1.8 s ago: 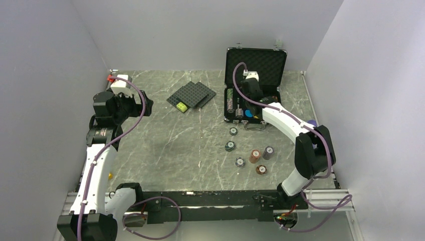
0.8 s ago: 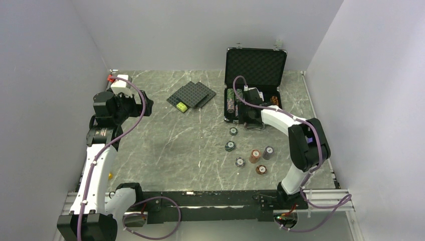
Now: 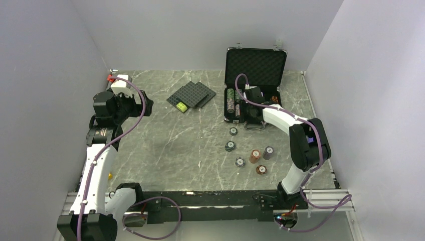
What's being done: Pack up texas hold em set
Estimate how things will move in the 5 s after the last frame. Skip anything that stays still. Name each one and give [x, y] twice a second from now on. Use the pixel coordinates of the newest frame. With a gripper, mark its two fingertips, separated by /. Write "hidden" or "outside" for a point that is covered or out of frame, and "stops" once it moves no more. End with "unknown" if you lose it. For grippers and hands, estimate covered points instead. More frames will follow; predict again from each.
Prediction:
orange poker chip stack: [255, 156] [255, 156] [255, 156] [255, 156] [255, 156] [255, 156] [255, 156] [255, 156] [255, 156] [255, 155] [254, 135]
robot's right gripper: [242, 120]/[252, 119] [240, 116]/[249, 115] [240, 116]/[250, 116] [241, 115]/[249, 115] [241, 113]/[249, 113] [240, 105]/[256, 105] [249, 121]/[265, 120] [244, 147]/[260, 145] [247, 153]/[262, 150] [251, 157]/[260, 155] [249, 144]/[257, 143]

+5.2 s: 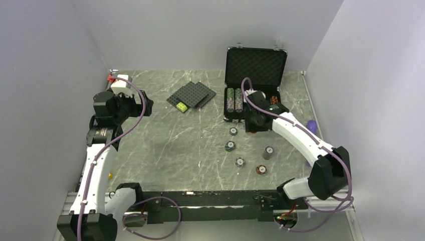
orange poker chip stack: [254, 129] hidden hidden [267, 113] [267, 112] hidden hidden hidden hidden hidden [266, 97]
robot's right gripper: [249, 130]/[257, 130] [263, 98]/[271, 99] [265, 103]/[272, 104] [263, 107]/[272, 109] [259, 104]/[274, 109] [257, 110]/[270, 116] [255, 110]/[266, 116] [254, 102]/[265, 107] [255, 98]/[266, 103] [253, 96]/[267, 102] [264, 103]/[279, 111]

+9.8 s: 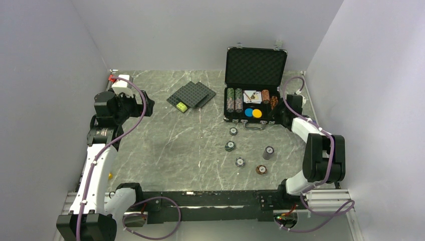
orange-black poker chip stack: [274, 103] [274, 103] [274, 103] [274, 103] [274, 103] [274, 102] [274, 98] [274, 96] stops
robot's right gripper: [271, 114]/[278, 120] [272, 114]/[278, 119] [272, 115]/[278, 119] [272, 112]/[277, 116] [272, 113]/[277, 117] [271, 112]/[278, 117] [271, 109]/[277, 115] [270, 105]/[276, 111] [271, 102]/[277, 108] [270, 100]/[279, 109] [273, 97]/[285, 106]

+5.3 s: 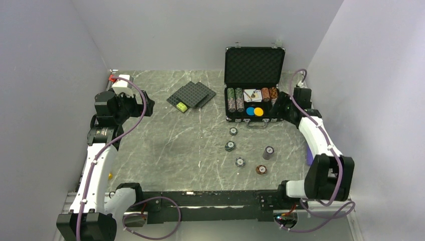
robot's right gripper: [271, 111]/[285, 117] [257, 141]/[273, 143] [259, 145]/[273, 147] [264, 151]/[272, 151] [267, 130]/[275, 131] [273, 101]/[280, 104] [270, 98]/[277, 100] [267, 101]/[274, 104] [266, 97]/[280, 102] [262, 106]/[274, 114] [259, 108]/[271, 115]

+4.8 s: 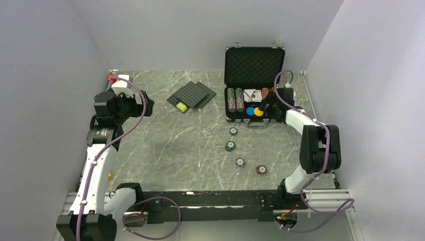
robot's right gripper: [260, 108]/[271, 116] [258, 104]/[270, 111] [258, 103]/[270, 110] [269, 93]/[282, 102] [268, 104]/[281, 112] [267, 102]/[279, 111] [266, 99]/[278, 107] [266, 97]/[277, 106] [266, 97]/[277, 105] [269, 95]/[280, 104] [269, 100]/[282, 108]

